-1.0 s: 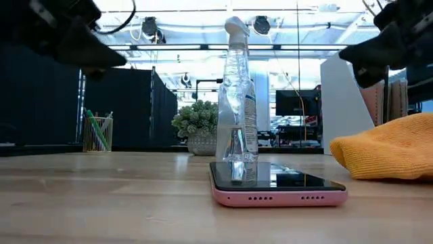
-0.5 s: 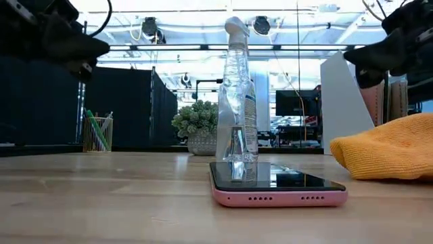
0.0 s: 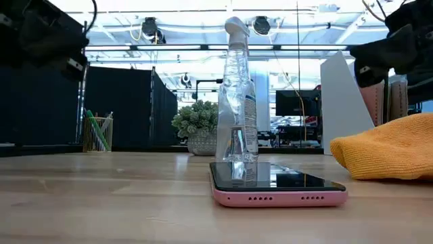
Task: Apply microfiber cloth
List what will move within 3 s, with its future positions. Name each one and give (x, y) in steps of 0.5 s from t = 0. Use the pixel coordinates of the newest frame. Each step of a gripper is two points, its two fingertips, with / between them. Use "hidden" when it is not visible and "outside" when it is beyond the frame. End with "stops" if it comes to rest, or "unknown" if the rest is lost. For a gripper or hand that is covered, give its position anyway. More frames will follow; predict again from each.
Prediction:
left gripper: (89, 41)/(80, 81) (106, 52)/(85, 81) stops

